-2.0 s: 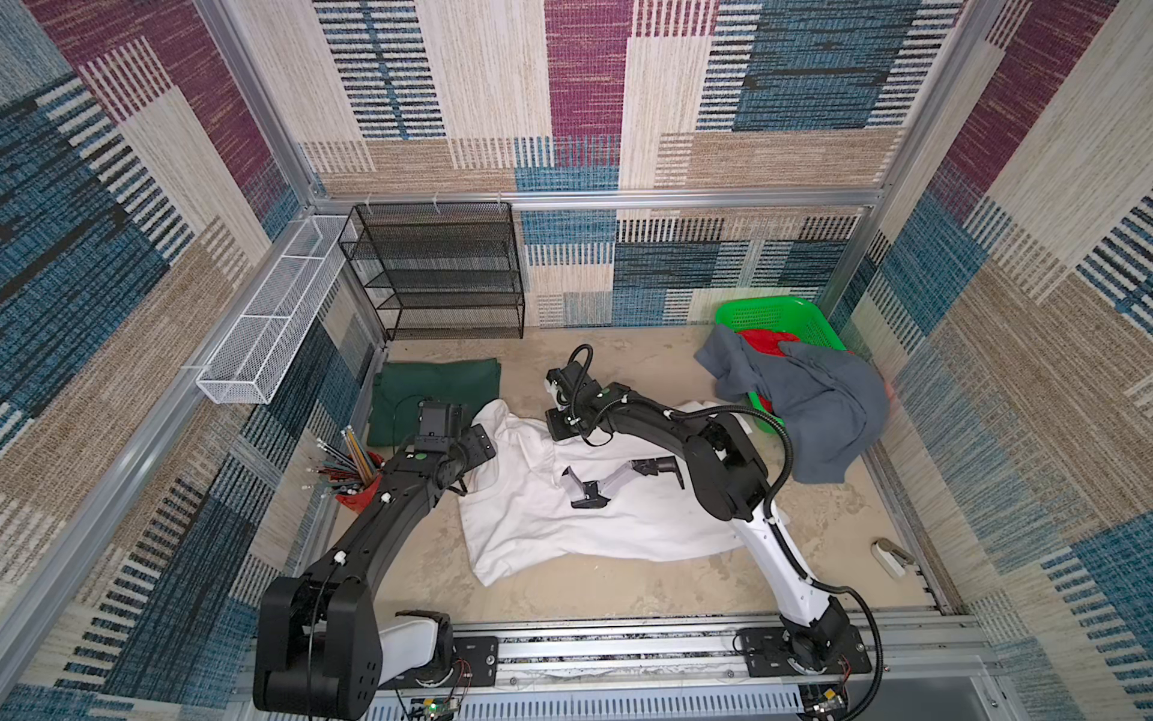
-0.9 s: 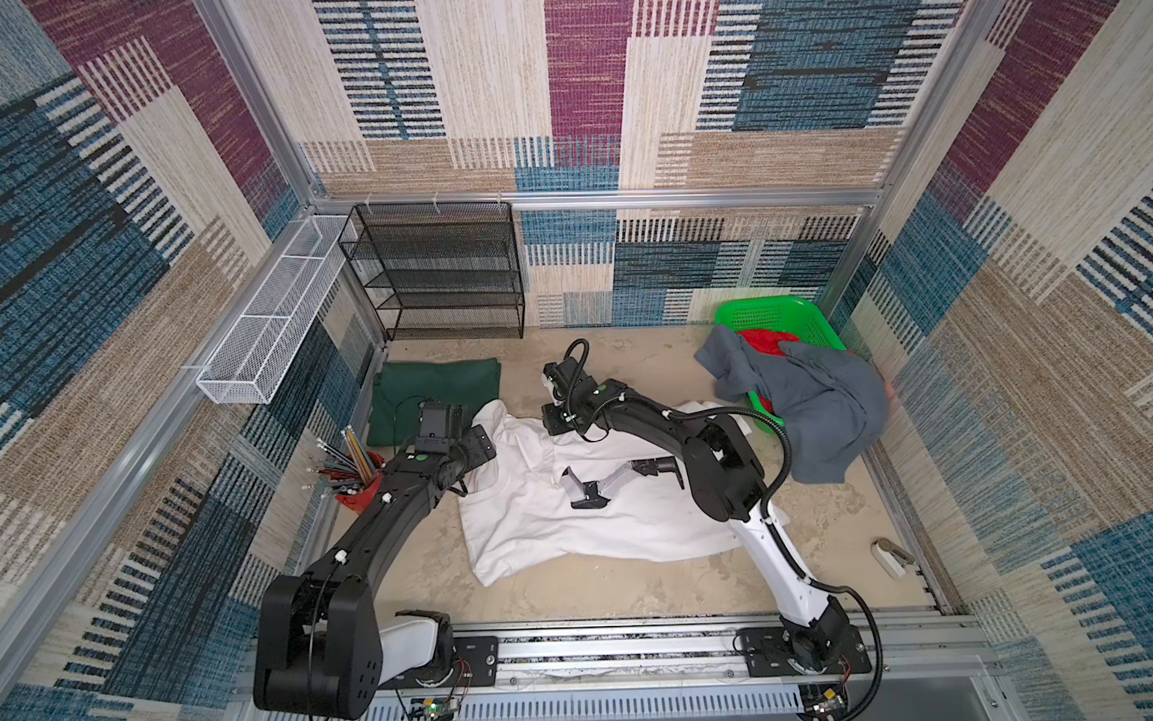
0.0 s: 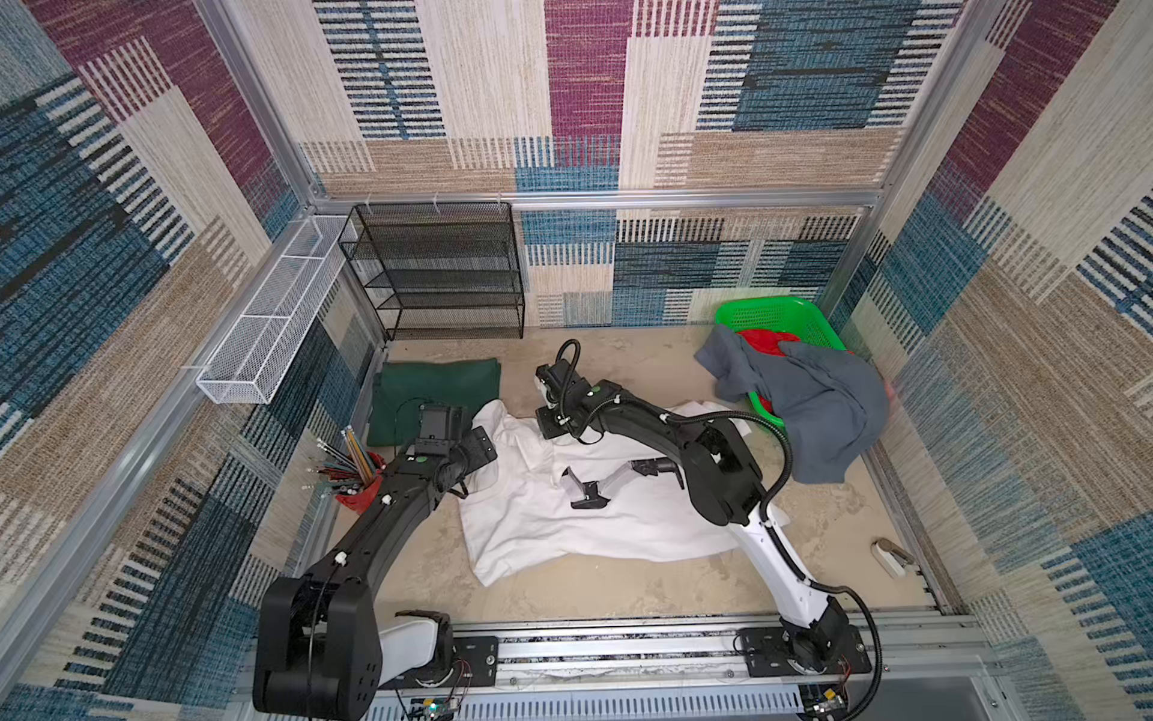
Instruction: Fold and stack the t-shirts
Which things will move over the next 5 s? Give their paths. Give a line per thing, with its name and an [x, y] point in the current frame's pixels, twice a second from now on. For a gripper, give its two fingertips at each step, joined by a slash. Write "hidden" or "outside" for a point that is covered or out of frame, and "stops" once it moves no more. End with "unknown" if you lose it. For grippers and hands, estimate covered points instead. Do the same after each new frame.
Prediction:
right gripper: [537, 416]/[544, 438] [537, 422]/[544, 442] [539, 423]/[544, 440] [539, 426]/[544, 441] [537, 425]/[543, 440] [535, 422]/[540, 438] [533, 420]/[539, 437] [532, 418]/[539, 438] [522, 428]/[530, 451] [501, 448]/[512, 474] [486, 469]/[500, 495]

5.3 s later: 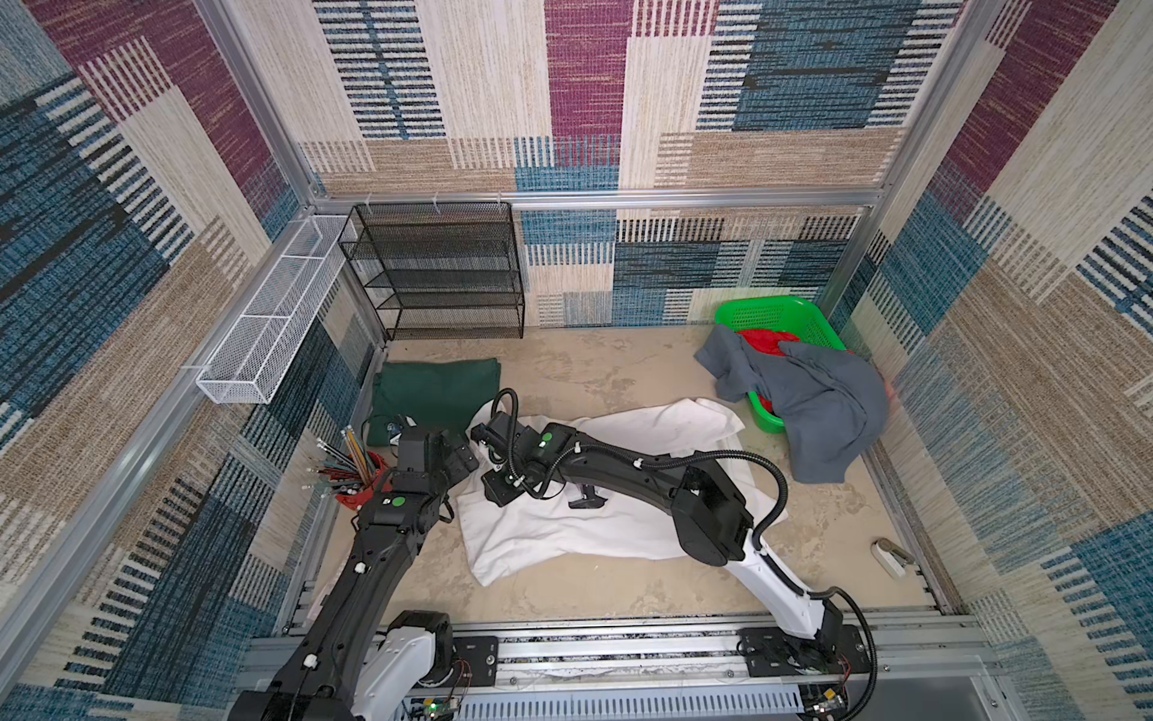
left gripper: [463, 442]/[477, 467] [468, 438]/[485, 463] [497, 406]/[508, 427] [513, 402]/[521, 429] [492, 412]/[499, 434] [480, 419]/[486, 436] stops
right gripper: [483, 479]/[497, 505] [544, 427]/[550, 458] [658, 397]/[656, 425] [688, 389]/[685, 416] [692, 386]/[688, 411] [693, 385]/[690, 406] [693, 389]/[691, 404] [695, 387]/[693, 399] [697, 389]/[695, 400] [697, 397]/[695, 407] [701, 388]/[699, 398]

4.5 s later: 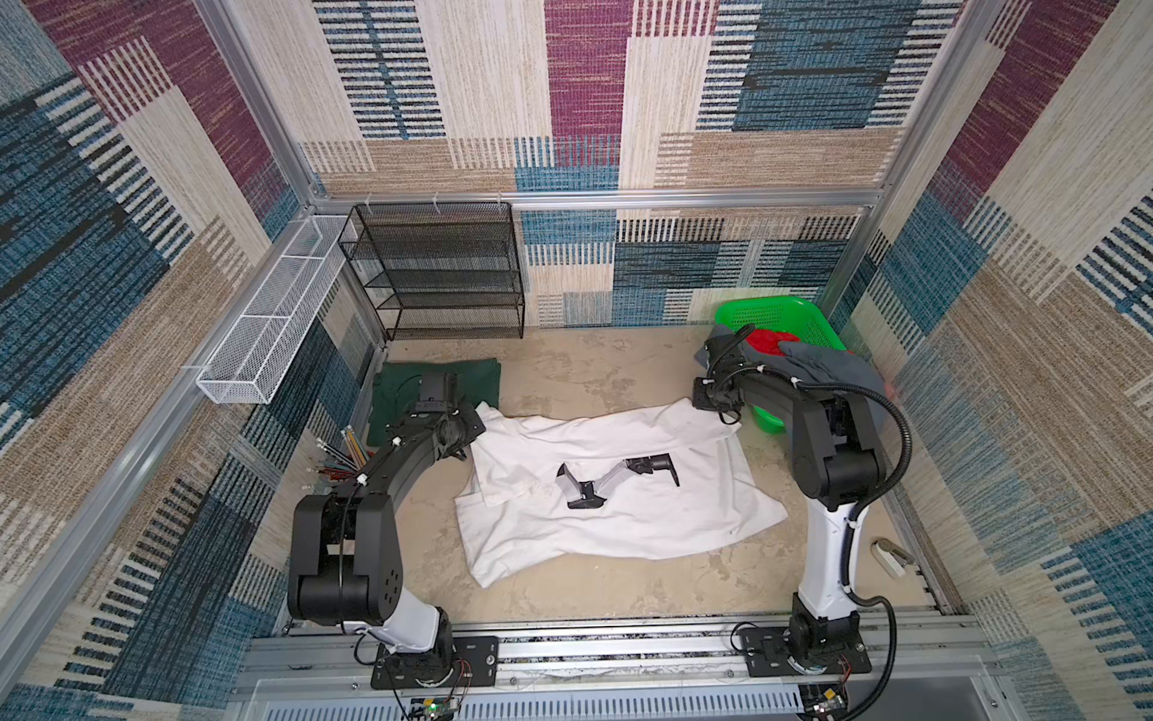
left gripper: [479, 422]/[485, 431] [477, 424]/[483, 433] [476, 422]/[481, 433] [475, 421]/[483, 438] [474, 420]/[486, 444] [488, 469]/[502, 500] [499, 518]/[513, 550] [499, 550]/[510, 577] [490, 559]/[495, 570] [483, 539]/[488, 550] [482, 537]/[488, 547]
right gripper: [697, 397]/[695, 407] [701, 388]/[699, 398] [717, 382]/[715, 395] [719, 380]/[717, 400] [720, 377]/[718, 405] [742, 421]/[732, 452] [748, 445]/[731, 474] [751, 445]/[735, 474] [751, 456]/[733, 485] [760, 469]/[742, 496] [757, 493]/[743, 518]

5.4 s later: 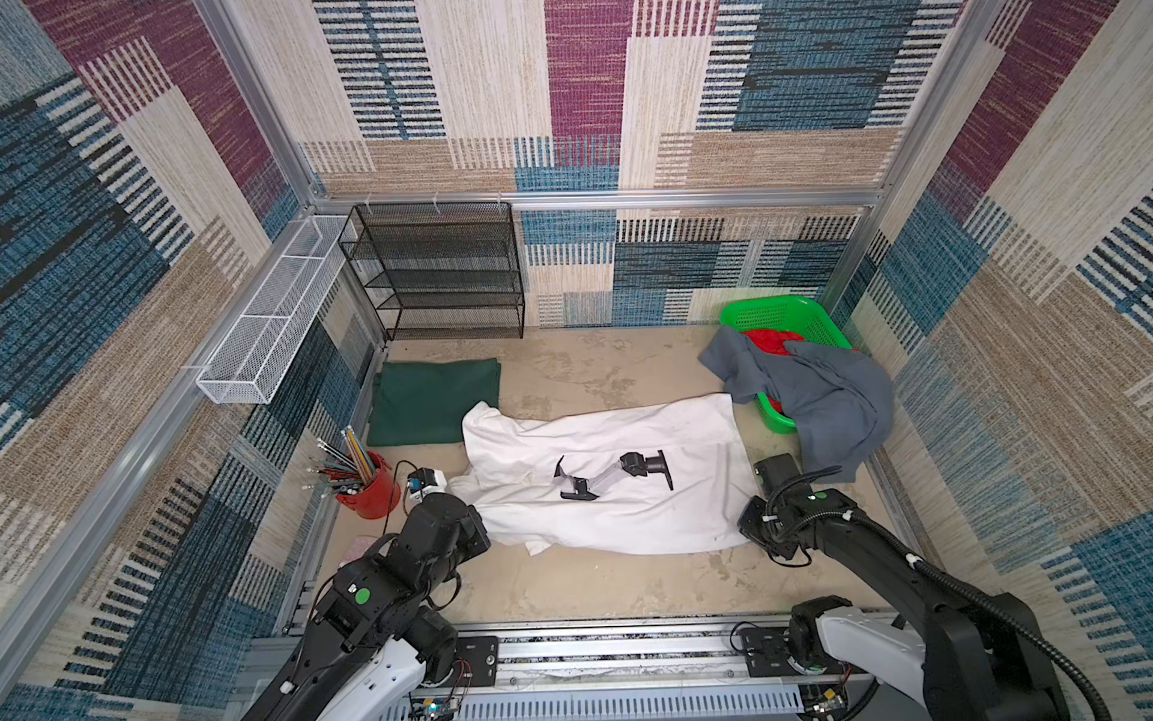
left gripper: [481, 535]/[486, 546] [481, 535]/[486, 546] [492, 523]/[497, 534] [489, 500]/[494, 510] [485, 489]/[491, 498] [483, 481]/[488, 490] [484, 482]/[489, 491] [485, 479]/[491, 489] [483, 470]/[495, 490] [482, 478]/[498, 508] [484, 498]/[499, 527]
right gripper: [748, 510]/[739, 530] [742, 505]/[737, 516] [731, 472]/[726, 483] [720, 445]/[716, 454] [722, 437]/[718, 446] [723, 432]/[720, 441] [719, 428]/[716, 437] [716, 420]/[712, 434] [715, 404]/[707, 427] [714, 393]/[703, 422] [712, 394]/[700, 423]

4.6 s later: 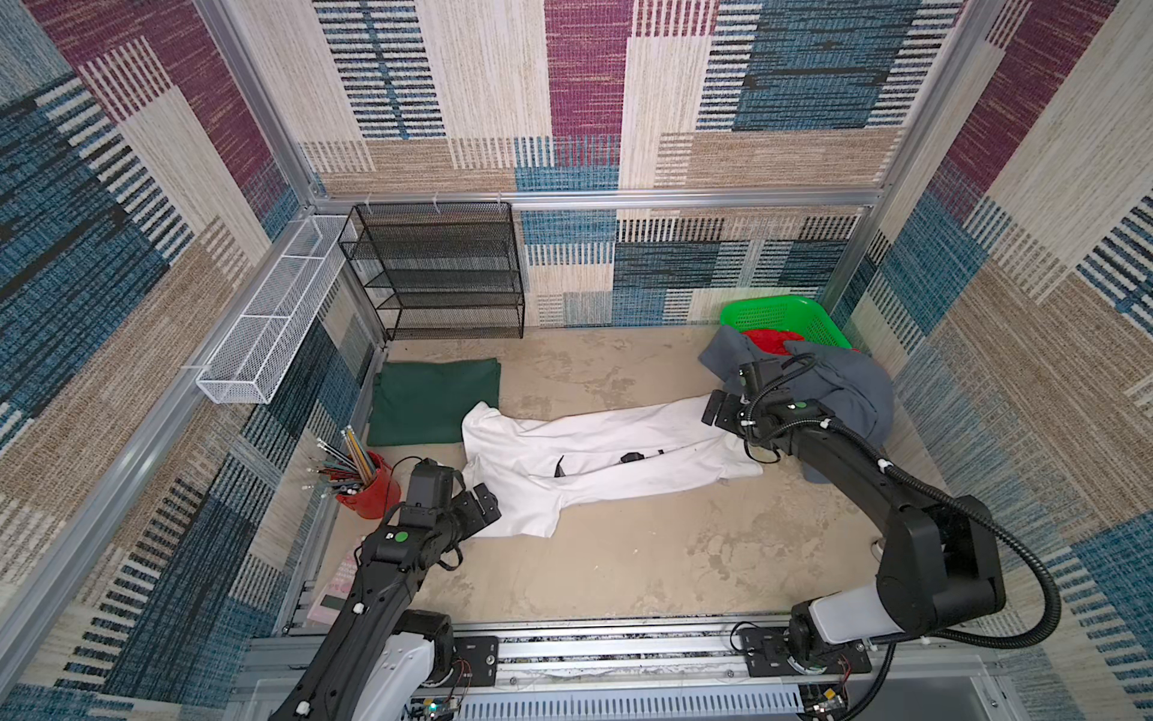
left gripper: [483, 485]/[499, 516] [485, 501]/[499, 530] [479, 514]/[490, 539] [476, 516]/[485, 535] [483, 523]/[488, 532] [485, 507]/[490, 516] [494, 456]/[499, 465] [503, 414]/[509, 426] [515, 392]/[529, 417] [529, 436]/[536, 466] [535, 448]/[540, 472]

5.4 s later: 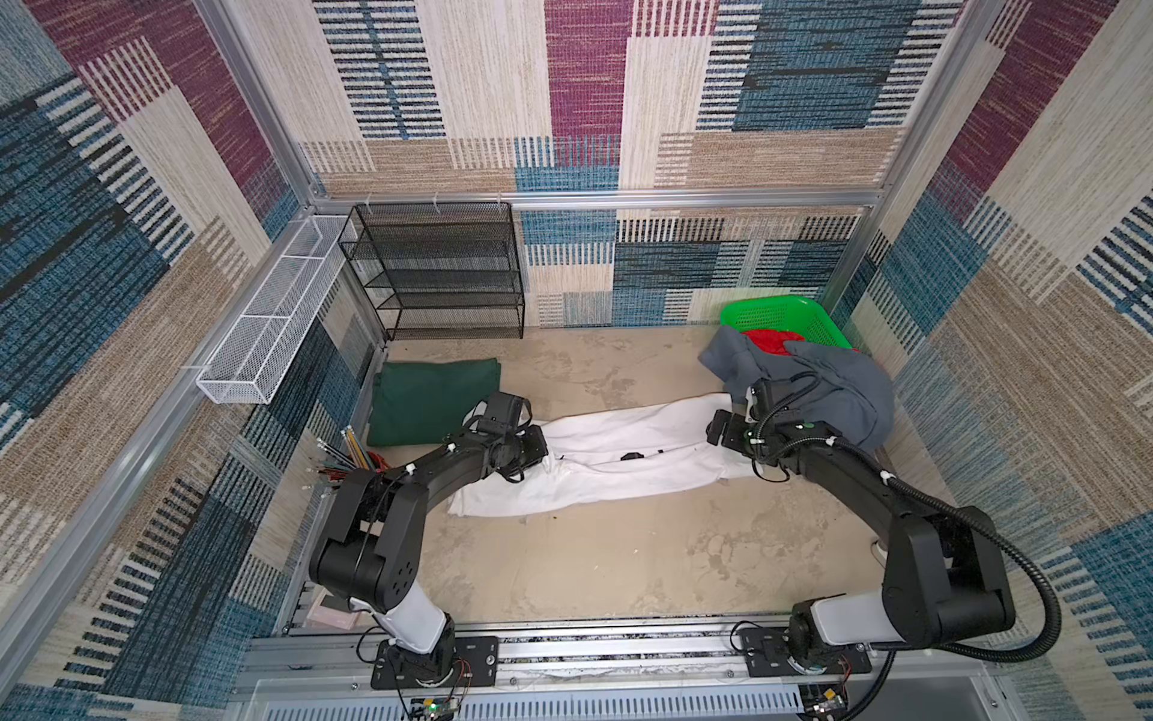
white printed t-shirt: [602, 456] [602, 456] [602, 456] [602, 456] [602, 456] [602, 455] [602, 454] [605, 454] [620, 453] [636, 453] [645, 452]
left gripper: [542, 445]/[546, 456] [548, 413]/[551, 422] [540, 388]/[551, 416] [527, 419]/[538, 448] [524, 425]/[535, 454] [521, 427]/[532, 457] [524, 430]/[534, 461] [539, 431]/[546, 462] [561, 407]/[565, 435] [582, 382]/[585, 409] [594, 368]/[596, 393]
right gripper: [717, 411]/[708, 442] [724, 413]/[715, 443] [701, 428]/[697, 461] [668, 442]/[667, 475] [653, 439]/[653, 463] [647, 435]/[647, 451] [649, 415]/[649, 433] [644, 398]/[646, 429] [659, 417]/[659, 448] [674, 436]/[673, 466] [683, 447]/[681, 478]

